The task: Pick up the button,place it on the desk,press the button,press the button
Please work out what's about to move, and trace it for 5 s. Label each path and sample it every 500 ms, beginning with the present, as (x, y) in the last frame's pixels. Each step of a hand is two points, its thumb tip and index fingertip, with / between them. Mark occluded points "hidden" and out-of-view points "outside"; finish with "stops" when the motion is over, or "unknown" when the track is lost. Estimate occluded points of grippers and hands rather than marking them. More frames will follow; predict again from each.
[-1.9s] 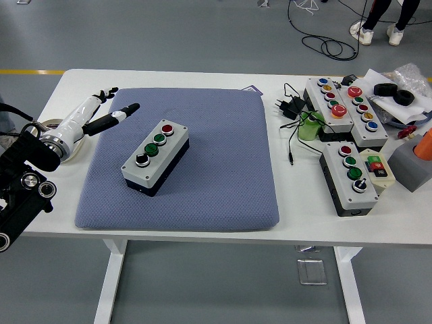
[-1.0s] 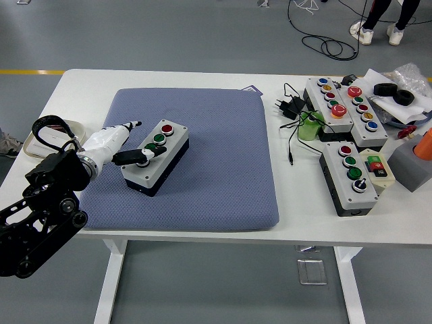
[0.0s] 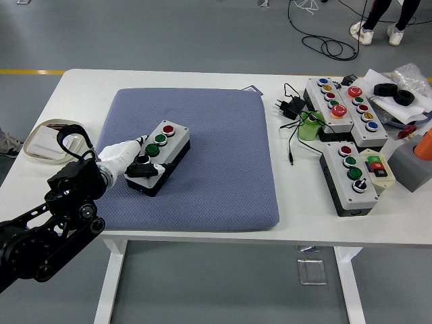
grey push-button control box: (157, 158) (158, 159) (155, 158) (153, 159) (175, 162) (186, 163) (194, 169) (186, 178) stops
white and black robot hand: (173, 166)/(149, 137) (173, 174)/(150, 138) (165, 172)/(144, 140) (163, 167)/(138, 142) (181, 167)/(161, 140) (189, 166)/(175, 138) (196, 176)/(187, 144) (189, 173)/(181, 149) (178, 150)/(192, 121) (182, 152)/(200, 119) (179, 162)/(203, 136)

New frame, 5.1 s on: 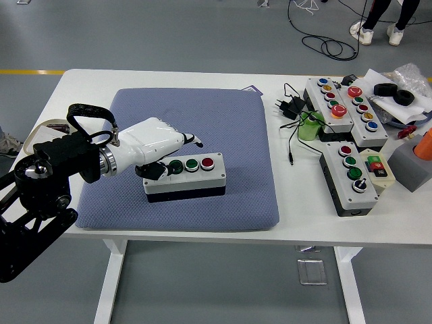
white and black robot hand: (176, 167)/(202, 146) (178, 171)/(195, 162) (179, 173)/(194, 165) (184, 173)/(198, 166) (192, 170)/(207, 161) (193, 170)/(207, 163) (190, 175)/(207, 165) (180, 133)/(198, 119) (127, 68)/(119, 52) (83, 70)/(90, 69) (58, 76)/(75, 79)

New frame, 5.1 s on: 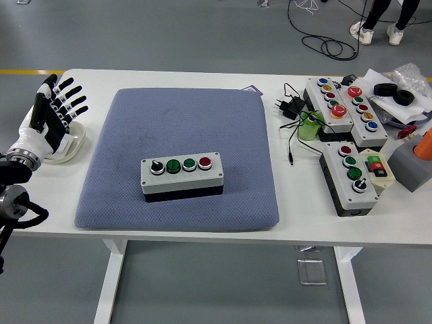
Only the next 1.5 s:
white and black robot hand: (54, 76)/(72, 80) (52, 71)/(71, 74) (51, 69)/(70, 71) (52, 68)/(71, 69)

